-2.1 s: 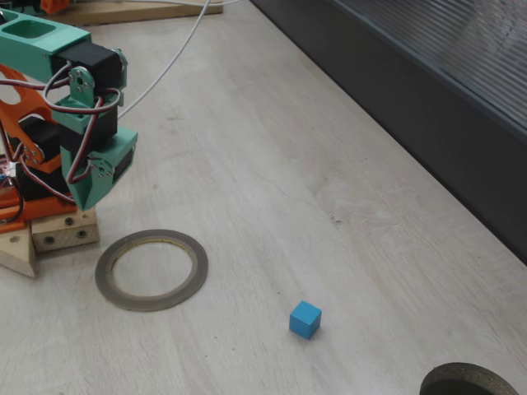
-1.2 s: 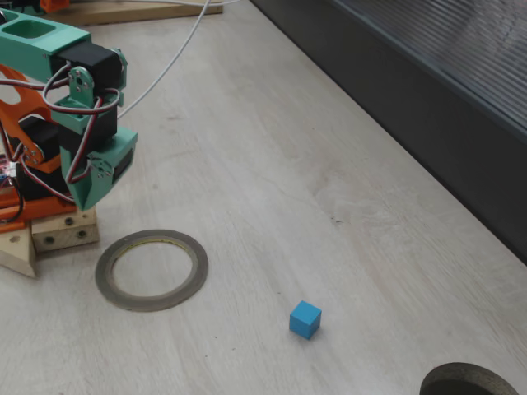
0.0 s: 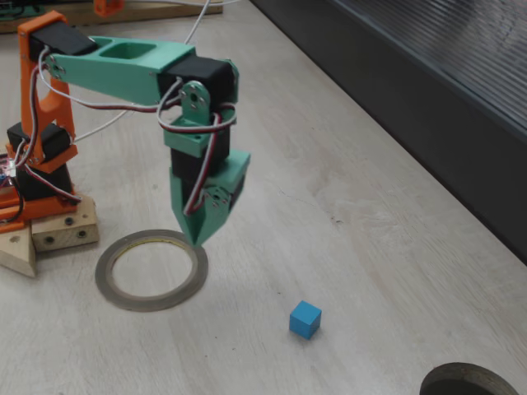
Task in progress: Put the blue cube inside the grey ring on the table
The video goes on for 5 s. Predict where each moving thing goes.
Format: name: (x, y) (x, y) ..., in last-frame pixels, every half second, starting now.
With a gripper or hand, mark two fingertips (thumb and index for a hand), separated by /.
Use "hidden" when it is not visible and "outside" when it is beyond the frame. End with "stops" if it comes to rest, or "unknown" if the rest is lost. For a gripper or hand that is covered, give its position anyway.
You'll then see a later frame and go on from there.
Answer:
hand on the right: outside outside outside outside outside outside outside outside (164, 12)/(174, 23) (154, 17)/(166, 23) (158, 15)/(173, 22)
gripper: (205, 246)/(205, 246) (238, 266)/(238, 266) (246, 294)/(246, 294) (245, 297)/(245, 297) (245, 298)/(245, 298) (302, 336)/(302, 336) (304, 336)/(304, 336) (304, 336)/(304, 336) (306, 334)/(306, 334) (306, 334)/(306, 334) (306, 336)/(293, 362)

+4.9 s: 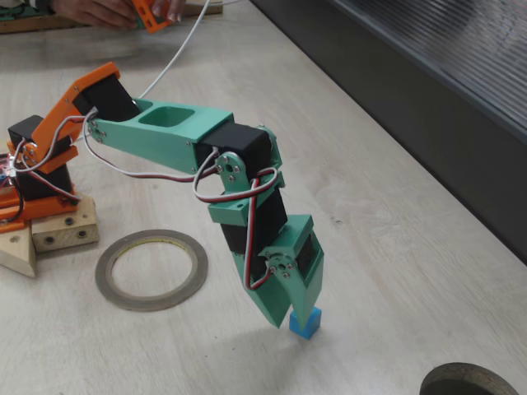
blue cube: (306, 319) (306, 319) (302, 319) (293, 318) (291, 318) hidden hidden hidden hidden hidden hidden
hand on the left: (128, 7)/(137, 18) (130, 11)/(139, 25) (131, 14)/(140, 31) (132, 16)/(142, 35) (147, 21)/(161, 35) (142, 18)/(157, 32) (137, 13)/(151, 26) outside outside outside outside
hand on the right: (157, 14)/(172, 21) (157, 16)/(170, 27) (153, 14)/(163, 32) (152, 15)/(162, 30) (147, 8)/(157, 29) (151, 16)/(161, 29) (150, 15)/(161, 24) (151, 8)/(160, 14) outside outside outside
gripper: (306, 336)/(295, 358) (306, 337)/(292, 366) (301, 343)/(287, 371) (293, 349)/(280, 378) (292, 351)/(278, 379) (291, 350)/(290, 354) (293, 348)/(291, 352) (292, 348)/(290, 352) (275, 320)/(273, 323) (227, 278)/(224, 280) (184, 255)/(182, 258)

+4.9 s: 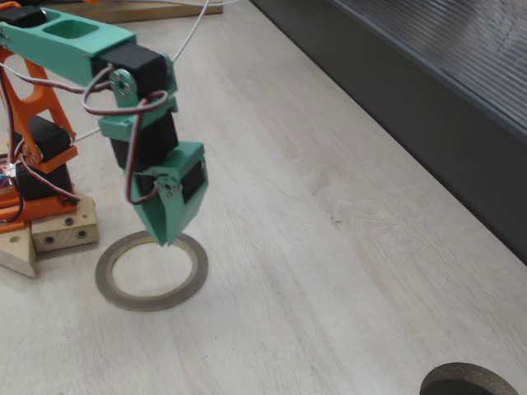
hand on the right: outside outside (77, 10)/(87, 16) (80, 12)/(89, 22) (82, 12)/(85, 24) (81, 12)/(83, 25) (81, 12)/(86, 24) (83, 12)/(89, 25) (84, 10)/(91, 24) (87, 9)/(100, 20) outside
gripper: (191, 257)/(189, 260) (154, 254)/(152, 256) (137, 251)/(135, 253) (142, 257)/(139, 260) (152, 264)/(150, 267) (158, 268)/(156, 270) (159, 268)/(157, 270) (159, 268)/(156, 271) (158, 269)/(138, 291) stops

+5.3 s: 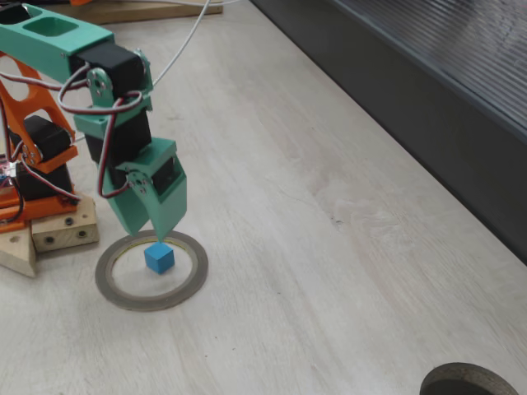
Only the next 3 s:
gripper: (160, 247)/(139, 270) (147, 236)/(135, 249) (148, 234)/(147, 234) (114, 217)/(114, 217) (111, 209)/(111, 209) stops

